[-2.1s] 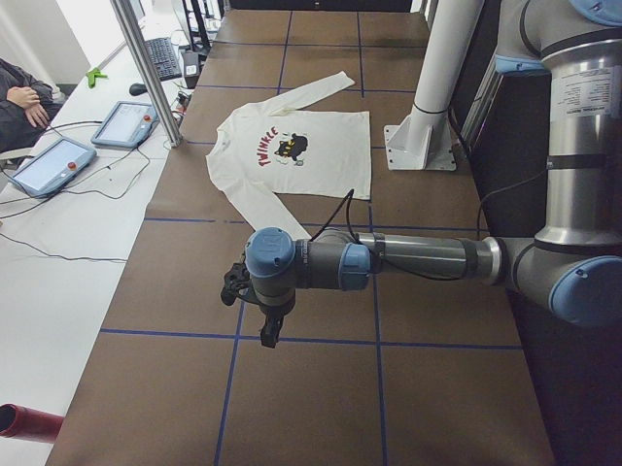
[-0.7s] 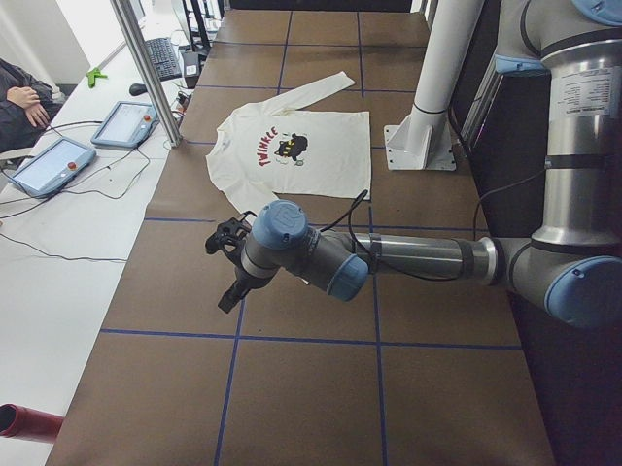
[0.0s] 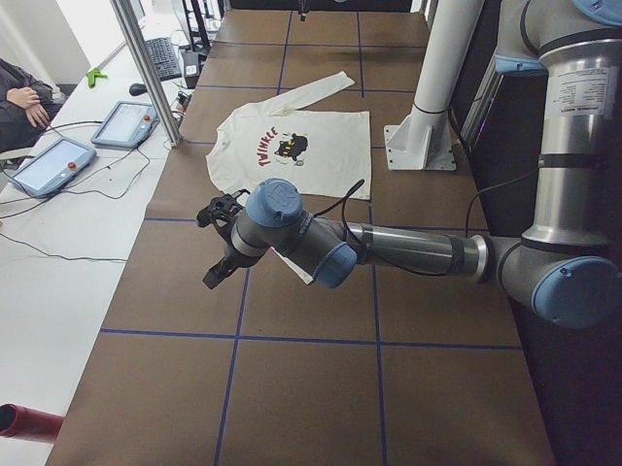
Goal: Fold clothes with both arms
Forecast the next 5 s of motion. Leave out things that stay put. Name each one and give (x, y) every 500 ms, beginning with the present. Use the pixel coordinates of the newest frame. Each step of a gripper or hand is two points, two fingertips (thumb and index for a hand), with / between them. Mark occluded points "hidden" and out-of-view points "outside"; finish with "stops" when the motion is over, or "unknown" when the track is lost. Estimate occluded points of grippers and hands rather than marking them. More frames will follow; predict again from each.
robot's right gripper: (300, 20)/(298, 13) (315, 45)/(315, 40) (328, 57)/(329, 53) (334, 67)/(335, 62) (339, 74)/(340, 69) (341, 76)/(341, 71) (340, 77)/(341, 73) (339, 74)/(339, 74) (323, 73)/(323, 73) (285, 77)/(285, 76) (251, 84)/(251, 84)

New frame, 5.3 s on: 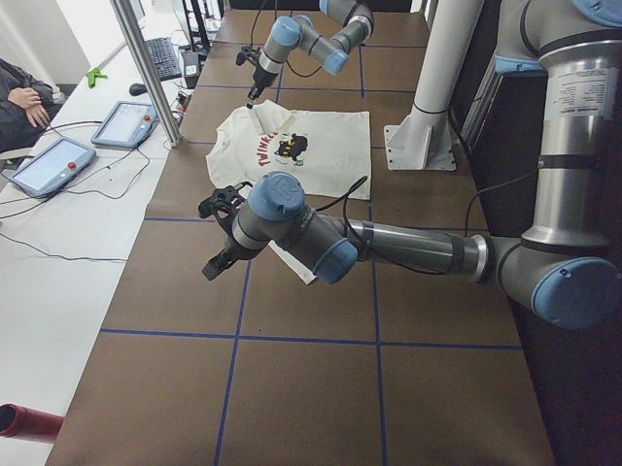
robot's left gripper: (213, 274)/(242, 252) (217, 271)/(246, 249) (216, 270)/(245, 248) (211, 250)/(239, 228) (239, 229)/(264, 211) (270, 240)/(291, 223) (296, 259)/(316, 244) (314, 268)/(334, 254) (319, 269)/(336, 257) (319, 261)/(320, 261) (301, 242)/(301, 242)
robot's right gripper: (249, 106)/(249, 106) (254, 140)/(254, 140) (248, 145)/(254, 139) (232, 123)/(244, 112) (234, 89)/(242, 77) (262, 55)/(262, 43) (297, 34)/(293, 23) (313, 23)/(308, 14) stops

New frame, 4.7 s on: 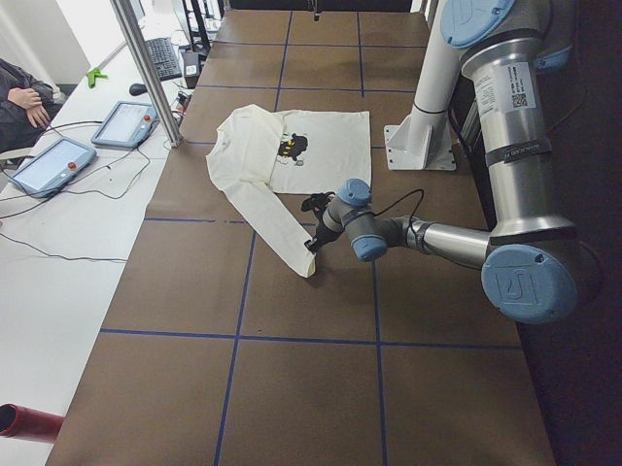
white long-sleeve printed shirt: (283, 169) (282, 164) (284, 158) (285, 154) stops
robot's left gripper: (313, 253)/(313, 253) (280, 223)/(280, 223) (245, 154)/(246, 154) (233, 97)/(234, 97) (268, 104)/(268, 104) (274, 105)/(278, 102) (272, 101)/(282, 88) (246, 116)/(260, 104) (210, 142)/(230, 133) (190, 165)/(214, 157) (191, 173)/(215, 163)
robot's right gripper: (315, 22)/(310, 13) (315, 22)/(309, 13) (313, 22)/(308, 13) (312, 21)/(308, 12) (312, 21)/(308, 12) (311, 21)/(307, 12) (302, 22)/(298, 13) (285, 31)/(282, 22) (271, 66)/(271, 55) (259, 100)/(262, 88) (262, 125)/(266, 114)

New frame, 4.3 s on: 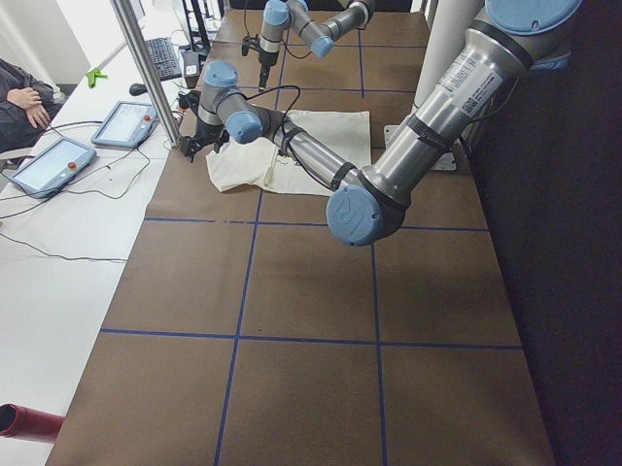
robot's left gripper: (193, 159)/(216, 150) (190, 172)/(215, 162) (191, 174)/(215, 164) (192, 175)/(216, 164) (193, 171)/(216, 159) (194, 172)/(217, 160) (203, 175)/(224, 162) (249, 176)/(264, 158) (301, 182)/(309, 161) (344, 190)/(344, 172) (361, 197)/(359, 186)
robot's right gripper: (263, 89)/(265, 77) (260, 119)/(264, 107) (265, 129)/(268, 118) (266, 123)/(266, 119) (262, 107)/(262, 107) (258, 102)/(258, 101) (259, 108)/(257, 96) (290, 103)/(292, 93) (337, 104)/(341, 96) (358, 103)/(362, 98) (361, 102)/(365, 97)

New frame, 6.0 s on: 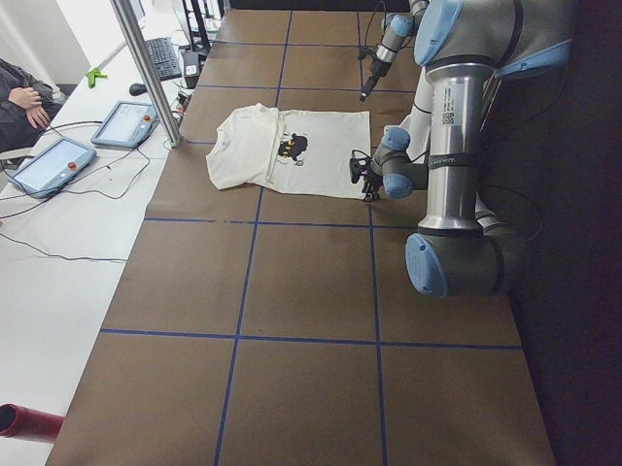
human hand on the left: (36, 91)/(42, 101) (37, 94)/(43, 104) outside outside outside (52, 104)/(55, 113) stops
human hand on the right: (46, 114)/(48, 126) (47, 115)/(48, 127) (50, 111)/(50, 124) (55, 107)/(52, 121) stops
robot's left gripper: (365, 201)/(364, 192) (365, 201)/(364, 193) (366, 199)/(365, 195) (366, 196)/(366, 196) (366, 190)/(366, 190) (366, 190)/(366, 190) (366, 190)/(366, 190) (366, 190)/(366, 190) (366, 190)/(366, 190) (366, 190)/(366, 189) (374, 168)/(374, 167)
robot's right gripper: (361, 101)/(365, 97) (361, 101)/(365, 96) (360, 101)/(365, 96) (361, 102)/(365, 97) (360, 107)/(364, 103) (361, 113)/(365, 109) (362, 114)/(365, 110) (363, 113)/(365, 111) (365, 114)/(366, 112) (366, 113)/(366, 113) (362, 98)/(362, 98)

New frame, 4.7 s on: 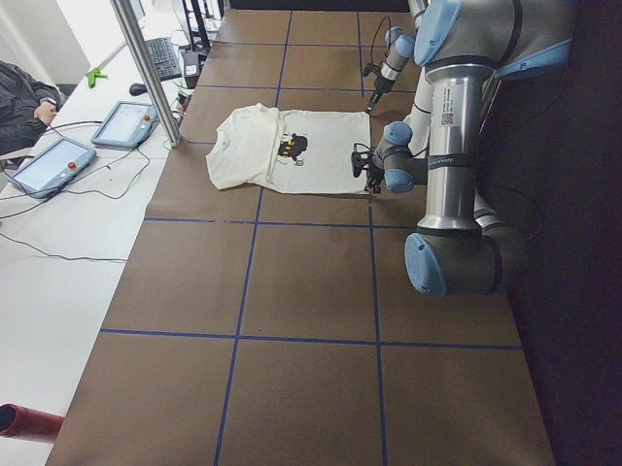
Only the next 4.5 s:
white long-sleeve printed shirt: (288, 149) (293, 148) (297, 147) (300, 146) (293, 149) (287, 152) stops
robot's left gripper: (367, 185)/(367, 185) (380, 143)/(380, 143) (379, 117)/(379, 117) (336, 126)/(336, 126) (288, 141)/(288, 141) (262, 165)/(262, 165) (261, 181)/(261, 181) (265, 182)/(265, 181) (265, 178)/(266, 176) (277, 179)/(287, 163)
robot's right gripper: (364, 110)/(364, 110) (365, 79)/(365, 79) (367, 58)/(367, 58) (337, 63)/(337, 63) (298, 73)/(298, 73) (275, 92)/(275, 92) (270, 104)/(270, 104) (270, 106)/(270, 106) (266, 101)/(268, 99) (266, 91)/(271, 82)

